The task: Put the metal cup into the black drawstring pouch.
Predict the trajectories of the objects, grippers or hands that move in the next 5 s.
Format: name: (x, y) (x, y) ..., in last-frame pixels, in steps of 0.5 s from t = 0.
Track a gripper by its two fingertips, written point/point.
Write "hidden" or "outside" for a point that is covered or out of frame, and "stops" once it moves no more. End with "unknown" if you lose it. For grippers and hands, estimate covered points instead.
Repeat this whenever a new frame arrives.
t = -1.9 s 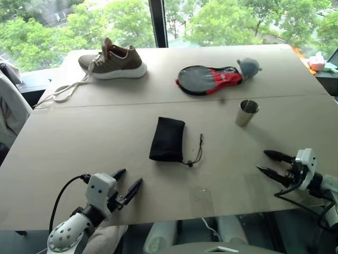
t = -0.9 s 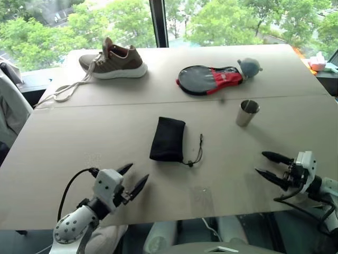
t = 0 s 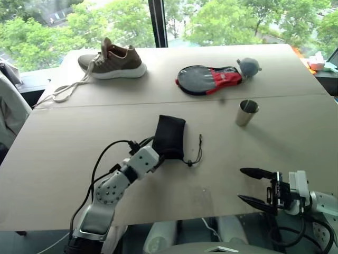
black drawstring pouch: (169, 137) (170, 134) (173, 123) (176, 111) (176, 111) (177, 110) (178, 109) (180, 110) (176, 104) (172, 98) (171, 94)
metal cup: (247, 113) (247, 113) (247, 113) (247, 113) (249, 117) (236, 116) (212, 113) (195, 111) (192, 108) (189, 106) (191, 96)
left gripper: (158, 135)/(170, 148) (161, 139)/(164, 142) (164, 123)/(166, 125) (167, 106)/(169, 108) (167, 106)/(169, 108) (169, 106)/(171, 108) (176, 106)/(178, 109) (181, 107)/(182, 110) (184, 104)/(185, 107) (187, 101)/(188, 104) (185, 97)/(187, 100)
right gripper: (240, 169)/(237, 195) (238, 171)/(236, 197) (245, 131)/(238, 156) (249, 96)/(239, 117) (251, 114)/(247, 122) (241, 120)/(239, 123) (218, 120)/(216, 123) (202, 120)/(200, 122) (197, 117)/(195, 119) (192, 114)/(190, 117) (193, 103)/(191, 106)

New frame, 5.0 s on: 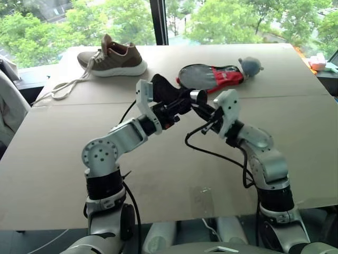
black drawstring pouch: (171, 94) (164, 87) (160, 79) (159, 70) (165, 88) (168, 101) (169, 102) (170, 104) (170, 98) (169, 83) (170, 74)
metal cup: (191, 96) (188, 99) (183, 90) (182, 76) (186, 94) (188, 108) (188, 108) (188, 109) (187, 105) (183, 95) (189, 83)
left gripper: (185, 97)/(187, 100) (186, 88)/(188, 91) (187, 86)/(189, 89) (186, 84)/(187, 87) (186, 88)/(187, 91) (187, 92)/(188, 94) (187, 92)/(189, 94) (187, 92)/(189, 95) (189, 92)/(190, 95) (192, 94)/(193, 97) (192, 93)/(194, 95)
right gripper: (193, 103)/(191, 106) (192, 110)/(190, 113) (195, 101)/(191, 106) (190, 90)/(187, 94) (195, 71)/(193, 74) (199, 70)/(197, 72) (196, 90)/(194, 92) (192, 109)/(191, 113) (188, 114)/(186, 117) (180, 106)/(178, 110) (190, 95)/(188, 99)

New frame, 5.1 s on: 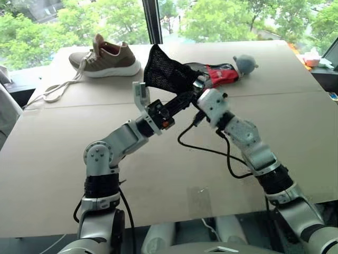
black drawstring pouch: (171, 72) (170, 86) (173, 81) (176, 76) (173, 79) (168, 73) (167, 94) (171, 98) (173, 109) (180, 115) (184, 118)
metal cup: (190, 80) hidden hidden hidden hidden (191, 81) (181, 95) hidden hidden hidden hidden
left gripper: (192, 92)/(194, 95) (199, 84)/(200, 86) (196, 90)/(198, 92) (194, 96)/(196, 98) (194, 98)/(196, 101) (187, 95)/(189, 98) (189, 101)/(191, 104) (190, 99)/(192, 102) (195, 99)/(196, 102) (188, 101)/(189, 104) (183, 105)/(184, 107)
right gripper: (193, 93)/(191, 96) (180, 100)/(177, 103) (187, 94)/(185, 98) (194, 89)/(192, 92) (195, 91)/(193, 95) (192, 89)/(189, 93) (191, 84)/(189, 87) (187, 102)/(182, 110) (182, 111)/(178, 119) (198, 118)/(194, 131) (213, 126)/(208, 141)

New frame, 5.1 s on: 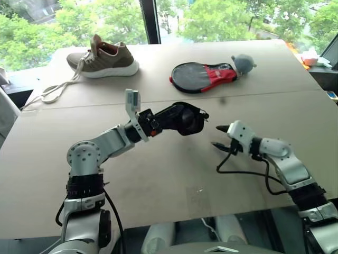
black drawstring pouch: (185, 118) (179, 120) (179, 120) (190, 116) (200, 107) (194, 100) (190, 104) (190, 104) (194, 105) hidden (165, 128)
left gripper: (182, 105)/(183, 108) (177, 106)/(178, 109) (177, 106)/(178, 109) (181, 111)/(185, 114) (186, 98)/(193, 104) (190, 70)/(198, 77) (199, 63)/(204, 68) (200, 70)/(203, 73) (200, 79)/(203, 82) (194, 94)/(202, 101) (152, 92)/(165, 98)
right gripper: (216, 128)/(211, 143) (200, 116)/(196, 130) (200, 117)/(198, 122) (211, 76)/(209, 80) (212, 33)/(209, 38) (201, 25)/(198, 31) (190, 27)/(188, 33) (190, 24)/(188, 31) (213, 9)/(211, 12) outside (241, 22)/(237, 27)

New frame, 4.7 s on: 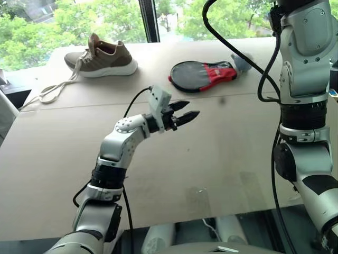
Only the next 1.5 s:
black drawstring pouch: hidden (165, 128) (171, 122) (175, 122)
left gripper: (190, 102)/(200, 112) (127, 85)/(141, 89) (133, 129)/(144, 135) (127, 159)/(139, 167)
right gripper: outside (241, 22)/(237, 27) (242, 131)/(234, 144) (255, 140)/(249, 153)

